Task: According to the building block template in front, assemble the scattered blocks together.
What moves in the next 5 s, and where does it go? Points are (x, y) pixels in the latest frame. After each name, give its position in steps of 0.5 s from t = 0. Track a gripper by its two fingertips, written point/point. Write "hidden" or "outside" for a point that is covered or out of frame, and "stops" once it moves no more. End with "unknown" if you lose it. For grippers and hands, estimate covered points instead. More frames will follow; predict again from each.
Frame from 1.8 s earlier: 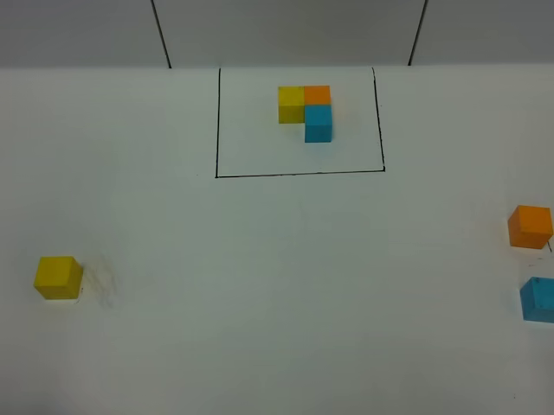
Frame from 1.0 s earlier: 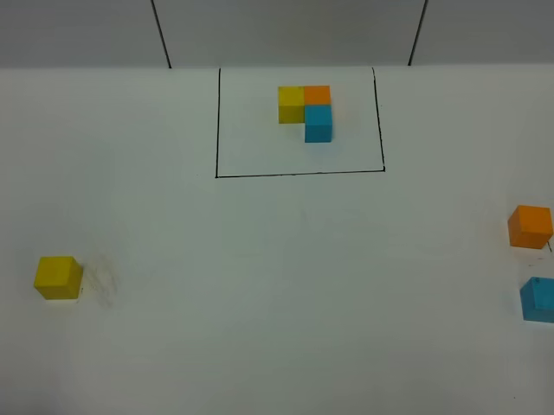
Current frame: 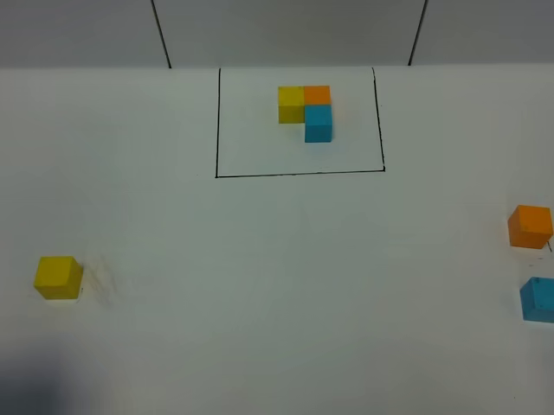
yellow cube: (59, 278) (59, 278) (59, 278) (59, 278) (59, 278) (62, 270) (138, 238) (240, 215) (275, 228) (277, 234) (276, 234)
left gripper: outside outside (38, 243)/(0, 243) (68, 257)/(4, 251) (75, 270)/(15, 269) (83, 272)/(32, 268) (149, 249)/(127, 227) (243, 232)/(238, 203) (279, 245)/(276, 216) (283, 252)/(281, 222) (274, 237)/(272, 199)

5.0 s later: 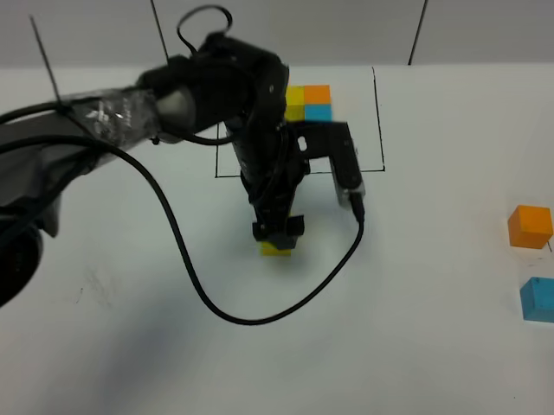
left gripper: (285, 246)/(280, 208) (155, 128)/(182, 97) outside outside outside outside outside outside outside outside outside

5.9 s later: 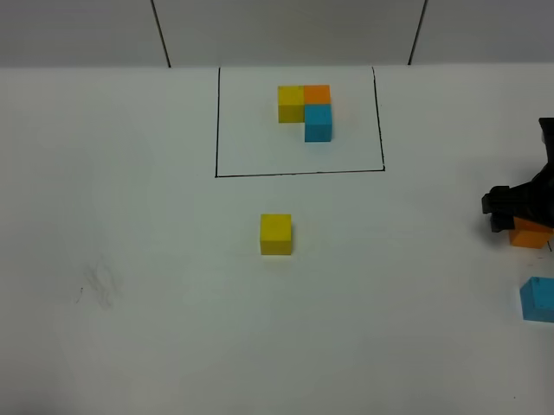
orange cube: (530, 227) (466, 216) (401, 206) (355, 206) (331, 217) (311, 227) (308, 229) stops
right gripper: (500, 229)/(552, 230) (446, 225)/(480, 214) (391, 220)/(405, 198) (350, 223)/(353, 194) (327, 233)/(328, 205) (308, 243)/(307, 214) (305, 246)/(304, 216) (312, 240)/(319, 208) (378, 212)/(418, 176) (501, 242)/(552, 238) (519, 285)/(552, 285)

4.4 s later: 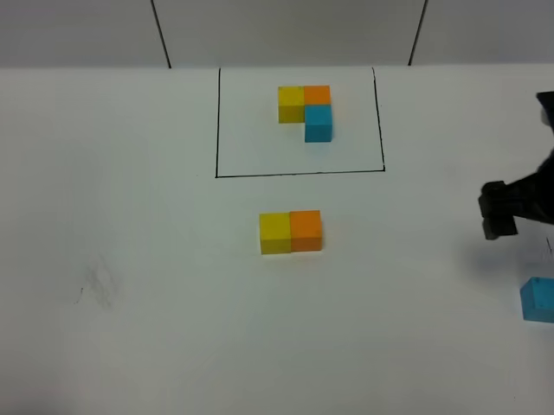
blue cube: (542, 300) (542, 300) (542, 300) (539, 298) (532, 292) (449, 300) (362, 299) (313, 282) (309, 274) (308, 268) (307, 262)
right gripper: (498, 236)/(552, 232) (520, 284)/(552, 284) (511, 294)/(552, 295) (508, 299)/(552, 299) (512, 295)/(552, 295) (430, 301)/(471, 306) (340, 299)/(384, 303) (291, 284)/(335, 283) (288, 279)/(331, 276) (287, 272)/(329, 270) (286, 266)/(328, 264)

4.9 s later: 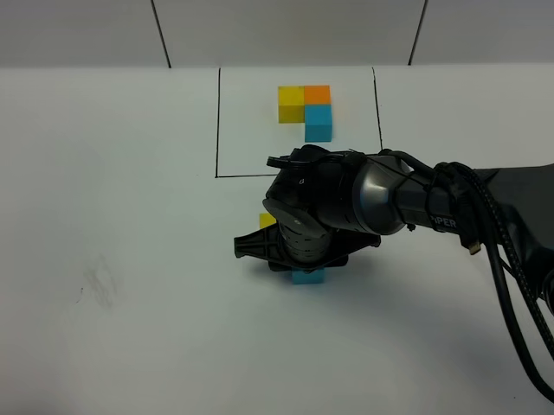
right gripper: (287, 267)/(328, 265) (286, 264)/(327, 261) (285, 263)/(327, 261) (282, 261)/(328, 256) (271, 250)/(337, 227) (348, 155)/(414, 126) outside outside outside outside outside

